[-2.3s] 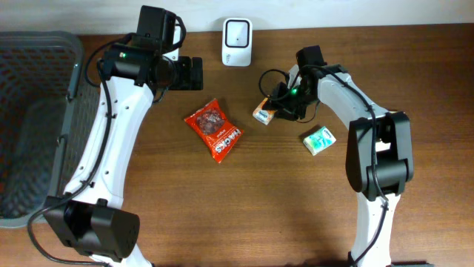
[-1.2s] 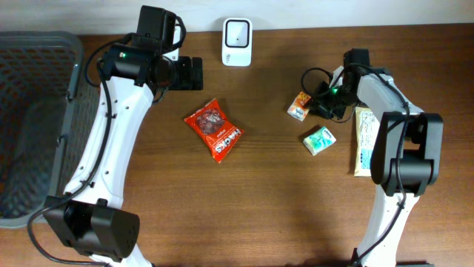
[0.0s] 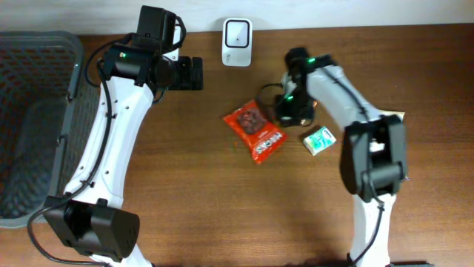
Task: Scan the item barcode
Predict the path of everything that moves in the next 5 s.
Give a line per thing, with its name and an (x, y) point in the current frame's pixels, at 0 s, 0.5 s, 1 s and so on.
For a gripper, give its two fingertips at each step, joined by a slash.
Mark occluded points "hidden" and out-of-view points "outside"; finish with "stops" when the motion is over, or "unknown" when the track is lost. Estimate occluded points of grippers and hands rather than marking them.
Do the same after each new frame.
small orange packet: (301, 109) (301, 109) (301, 109) (301, 109) (301, 109) (301, 109) (301, 109) (300, 110) (259, 97) (250, 94) (259, 7)
red Hacks candy bag: (256, 131) (259, 137) (262, 144) (266, 151) (263, 151) (253, 128) (258, 122) stops
robot's right gripper: (280, 126)/(280, 126) (238, 142)/(259, 125) (249, 109)/(251, 109) (265, 154)/(266, 154) (264, 179)/(264, 178) (238, 120)/(254, 119) (249, 117)/(250, 117) (302, 107)/(321, 114) (259, 91)/(259, 91) (251, 93)/(251, 93) (266, 8)/(266, 8)

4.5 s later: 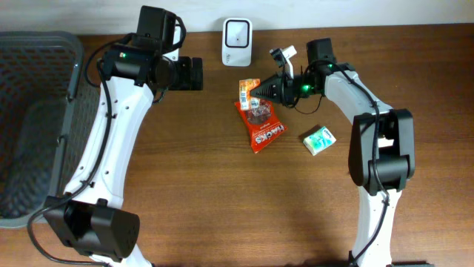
small orange packet: (250, 94) (259, 7) (245, 16) (469, 100) (469, 121) (470, 125) stops
small green tissue pack: (319, 140) (319, 140) (319, 140) (319, 140) (319, 140) (315, 138) (309, 134) (267, 97) (241, 75) hidden hidden
robot's right gripper: (251, 93)/(251, 93) (266, 8)/(266, 8) (244, 19)/(245, 19) outside (463, 81)/outside (319, 146)/(333, 155) (314, 135)/(317, 138) (258, 99)/(258, 99) (266, 28)/(267, 28) (243, 27)/(243, 27) (470, 81)/(470, 81)

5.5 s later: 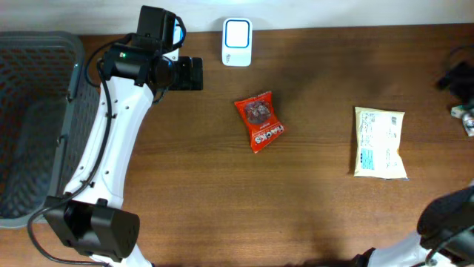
pale yellow snack bag: (380, 142) (367, 142) (349, 139) (335, 120) (298, 83) (260, 46) (237, 27) (234, 36) (232, 45) (241, 42) (249, 39)
robot's right gripper: (441, 80)/(469, 106) (366, 140)/(391, 153) (356, 133)/(367, 148) (391, 110)/(391, 110) (316, 117)/(346, 128) (306, 77)/(306, 77) (239, 52)/(239, 52) (243, 51)/(243, 51) (233, 59)/(233, 59) (244, 48)/(245, 48) (263, 57)/(263, 57)

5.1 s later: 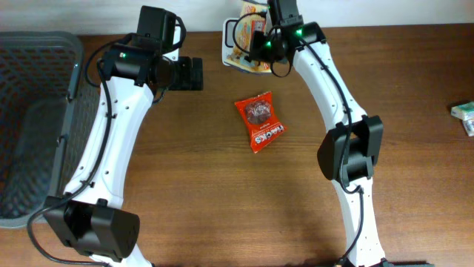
red Hacks candy bag: (261, 121) (261, 121) (261, 121) (261, 121) (262, 122) (266, 126) (273, 122) (294, 96) (282, 100) (276, 107) (276, 101)
pale yellow snack bag: (251, 39) (241, 50) (293, 41) (451, 101) (440, 106) stops
robot's right gripper: (253, 51)/(254, 51) (241, 65)/(242, 65) (283, 12)/(284, 12) (446, 97)/(459, 109) (288, 83)/(312, 81) (260, 123)/(274, 120) (265, 142)/(292, 140) (297, 100)/(297, 100) (276, 115)/(276, 115) (271, 107)/(295, 111) (266, 107)/(282, 107)

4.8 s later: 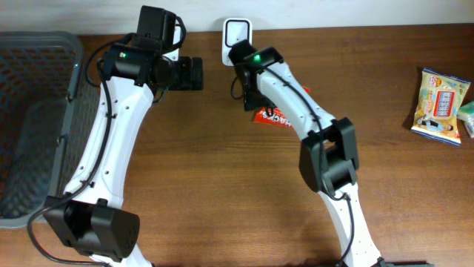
red Hacks candy bag: (281, 105) (261, 93) (252, 94) (242, 76) (226, 31) (224, 30) hidden (464, 139) stops
robot's right gripper: (259, 105)/(288, 102) (253, 100)/(256, 100) (248, 91)/(248, 91) (249, 108)/(249, 108) (238, 46)/(238, 46) (299, 34)/(300, 34) (460, 89)/outside (325, 72)/(368, 77) (305, 135)/(350, 126) (331, 142)/(376, 131) (328, 161)/(369, 149)

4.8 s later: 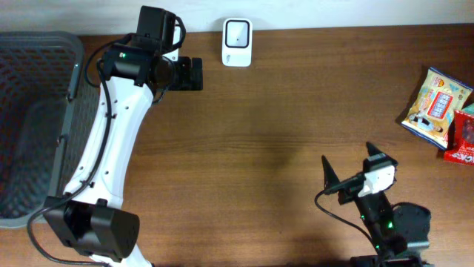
robot's left gripper: (159, 77)/(198, 76) (159, 77)/(198, 76) (159, 77)/(198, 76) (159, 77)/(198, 76) (159, 100)/(198, 99) (153, 152)/(193, 162) (135, 168)/(174, 172) (125, 170)/(164, 169) stops
robot's right gripper: (325, 158)/(365, 144) (335, 156)/(378, 148) (328, 164)/(366, 157) stops

